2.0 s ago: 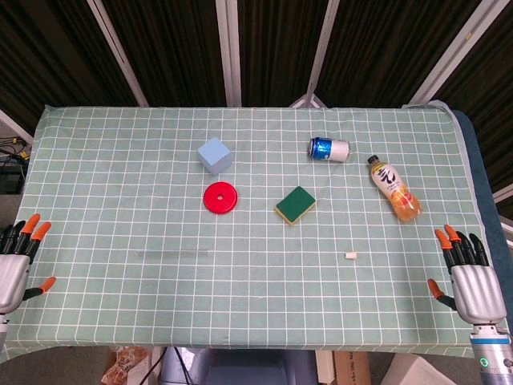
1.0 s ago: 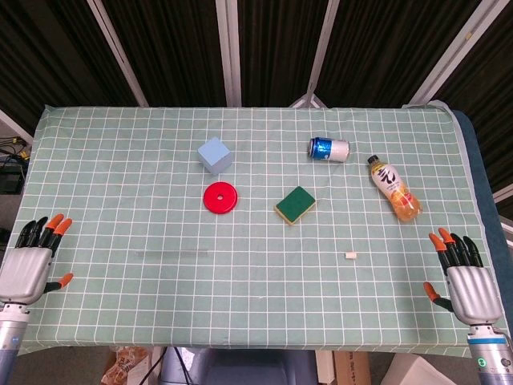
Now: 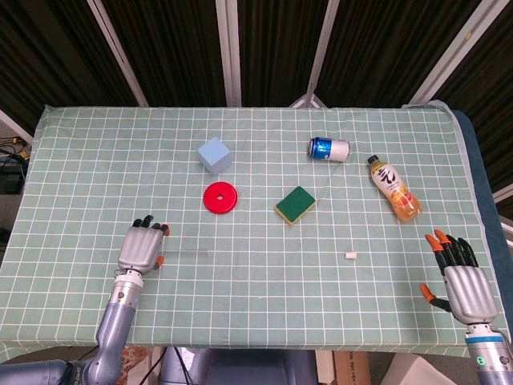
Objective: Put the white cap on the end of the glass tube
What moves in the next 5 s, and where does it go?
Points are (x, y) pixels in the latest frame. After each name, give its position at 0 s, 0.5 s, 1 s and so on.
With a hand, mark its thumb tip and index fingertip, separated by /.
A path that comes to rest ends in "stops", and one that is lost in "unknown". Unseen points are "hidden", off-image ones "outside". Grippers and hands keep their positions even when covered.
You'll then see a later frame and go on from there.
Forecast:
clear glass tube: (172, 253) (172, 253) (172, 253) (172, 253) (174, 249) (167, 231) (159, 214) (159, 212) stops
left robot hand: (162, 258)/(168, 233) (163, 262)/(168, 240) (165, 261)/(169, 245) (167, 260)/(170, 246) (170, 253)/(173, 241) (166, 235)/(170, 224) (155, 221)/(159, 209) (155, 218)/(159, 206) stops
right robot hand: (422, 286)/(426, 236) (421, 286)/(426, 236) (421, 286)/(426, 236) (421, 286)/(426, 237) (422, 287)/(426, 237) (416, 284)/(420, 239) (395, 275)/(394, 251) (372, 265)/(370, 247) (362, 261)/(361, 248) (358, 260)/(357, 249) (355, 261)/(354, 250)

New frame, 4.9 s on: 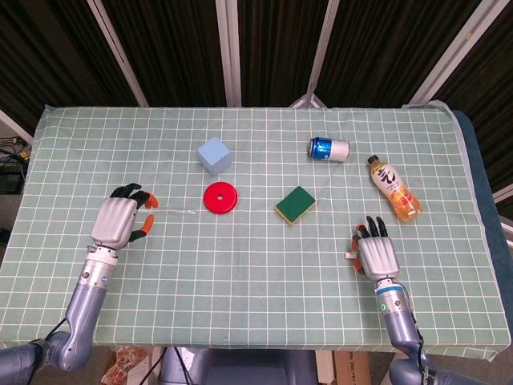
clear glass tube: (157, 210) (157, 210) (165, 204) (187, 203) (211, 200) (218, 201) (223, 207) (229, 211) (233, 213) stops
small white cap: (350, 256) (350, 256) (345, 220) (333, 179) (309, 181) (291, 185) (281, 189) (276, 193) (275, 195) (274, 197) (272, 198)
left robot hand: (152, 216)/(156, 205) (152, 216)/(156, 206) (163, 211)/(167, 200) (184, 209)/(187, 197) (208, 207)/(210, 195) (215, 210)/(217, 199) (221, 215)/(222, 204) (226, 219)/(228, 208) (230, 222)/(232, 211) stops
right robot hand: (355, 261)/(354, 250) (354, 261)/(354, 251) (349, 225)/(349, 214) (337, 184)/(336, 172) (313, 186)/(310, 174) (296, 189)/(291, 177) (286, 193)/(281, 181) (281, 197)/(275, 184) (280, 199)/(273, 186) (278, 201)/(273, 188) (277, 202)/(271, 189)

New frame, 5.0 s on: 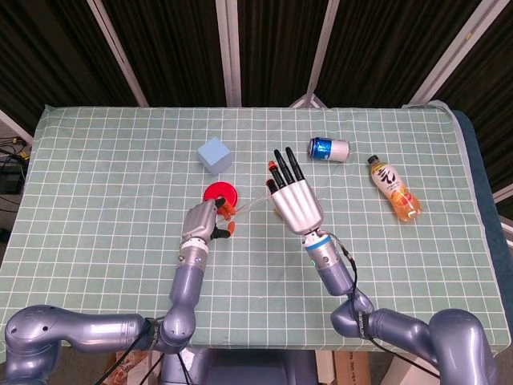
clear glass tube: (235, 213) (237, 214) (239, 214) (240, 215) (240, 216) (239, 215) (230, 214) (212, 226) (200, 236) stops
small white cap: (272, 198) (272, 198) (272, 200) (272, 201) (272, 205) (273, 205) (267, 208) (249, 228) (236, 239) stops
left robot hand: (233, 223)/(235, 213) (235, 225)/(237, 215) (236, 224)/(238, 214) (238, 225)/(240, 214) (239, 224)/(240, 215) (238, 224)/(240, 214) (227, 224)/(230, 213) (207, 231)/(211, 220) (193, 242)/(199, 222) (183, 245)/(188, 201) (128, 230)/(126, 189)
right robot hand: (277, 202)/(271, 189) (277, 202)/(271, 189) (277, 204)/(271, 191) (277, 205)/(271, 192) (278, 209)/(269, 190) (279, 209)/(265, 175) (291, 207)/(276, 167) (307, 204)/(291, 164) (315, 206)/(301, 164) (323, 210)/(315, 166) (405, 233)/(414, 221)

